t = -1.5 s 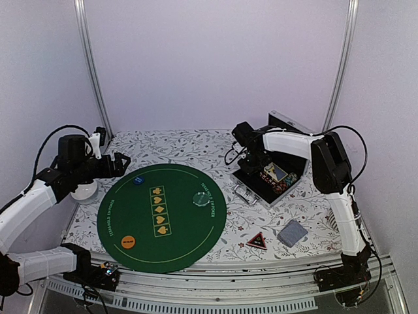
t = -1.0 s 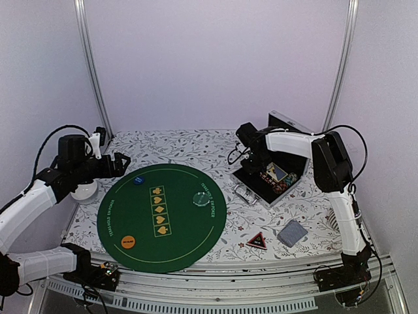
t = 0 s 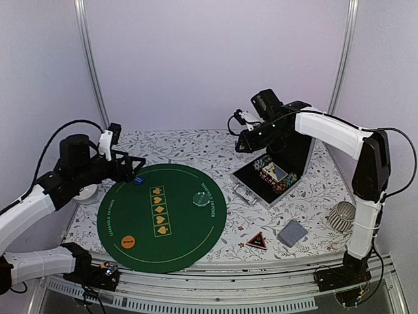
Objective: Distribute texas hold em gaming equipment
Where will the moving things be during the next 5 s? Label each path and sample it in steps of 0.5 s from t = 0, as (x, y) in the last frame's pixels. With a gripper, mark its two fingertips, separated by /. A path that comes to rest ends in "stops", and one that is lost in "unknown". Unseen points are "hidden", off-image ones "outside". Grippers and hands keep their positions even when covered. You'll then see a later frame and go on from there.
stack of poker chips: (240, 148) (215, 173) (190, 197) (189, 197) (189, 196) (188, 196) (188, 195) (188, 194) (186, 191) (178, 192) hidden
robot's left gripper: (129, 155)/(146, 161) (183, 181)/(190, 220) (188, 188)/(191, 212) (189, 188)/(193, 207) (189, 188)/(192, 206) (187, 185)/(190, 203) (188, 186)/(190, 204) (188, 186)/(189, 201) (185, 185)/(187, 200) (178, 188)/(180, 201) (158, 166)/(165, 175)
robot's right gripper: (237, 150)/(242, 149) (197, 193)/(201, 191) (184, 204)/(188, 202) (183, 204)/(187, 202) (182, 203)/(186, 201) (182, 201)/(185, 199) (182, 201)/(185, 199) (181, 200)/(185, 198) (179, 196)/(188, 191) (183, 184)/(200, 177) (217, 177)/(235, 170)

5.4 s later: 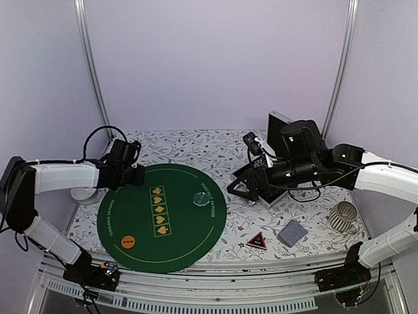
robot's left gripper: (133, 172)/(142, 174) (128, 184)/(137, 184) (127, 189)/(136, 187) (127, 189)/(136, 187) (128, 190)/(136, 188) (128, 190)/(136, 187) (127, 190)/(138, 187) (121, 189)/(142, 182) (118, 158)/(141, 153) (114, 135)/(139, 135) (118, 145)/(141, 149)
robot's right gripper: (228, 190)/(245, 182) (231, 191)/(249, 183) (231, 191)/(249, 182) (231, 189)/(248, 180) (231, 188)/(248, 178) (232, 185)/(249, 175) (233, 182)/(249, 173) (231, 176)/(248, 167) (228, 164)/(246, 156) (246, 154)/(267, 147) (252, 166)/(267, 156)

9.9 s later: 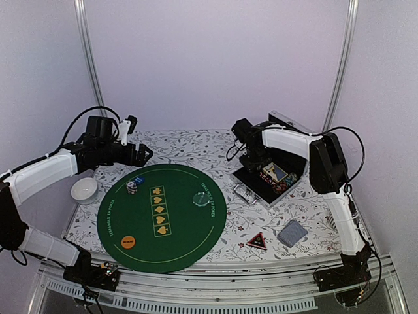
stack of poker chips: hidden hidden hidden hidden (227, 144) (210, 169) (195, 187) (190, 188) (184, 194) (180, 198) hidden
robot's left gripper: (132, 149)/(152, 154) (132, 150)/(152, 154) (132, 150)/(152, 154) (132, 150)/(152, 154) (139, 146)/(156, 152) (175, 156)/(185, 191) (188, 182)/(192, 207) (188, 177)/(192, 200) (188, 182)/(191, 195) (169, 210)/(176, 217) (141, 241)/(151, 244)
robot's right gripper: (251, 168)/(260, 160) (252, 168)/(261, 161) (254, 165)/(260, 161) (256, 168)/(260, 165) (246, 139)/(251, 138) (205, 183)/(209, 183) (187, 189)/(189, 190) (185, 192)/(187, 193) (184, 190)/(186, 191) (184, 188)/(197, 189) (198, 195)/(212, 192)

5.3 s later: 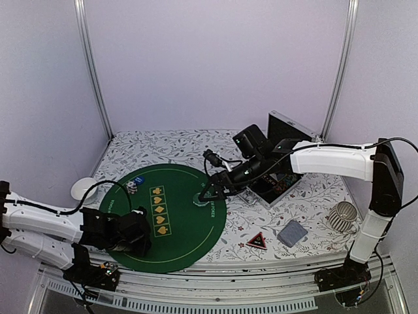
robot's left gripper: (140, 244)/(149, 246) (139, 246)/(149, 248) (135, 248)/(151, 252) (137, 234)/(158, 241) (131, 191)/(156, 198) (138, 185)/(162, 194) (140, 187)/(163, 196) (141, 189)/(164, 198) stops
robot's right gripper: (200, 199)/(214, 195) (202, 200)/(215, 197) (204, 196)/(217, 193) (209, 188)/(223, 185) (262, 177)/(283, 170) (273, 186)/(285, 177) (273, 192)/(281, 185) (274, 193)/(283, 184) (273, 191)/(283, 182) (274, 193)/(283, 184) (272, 193)/(281, 185)

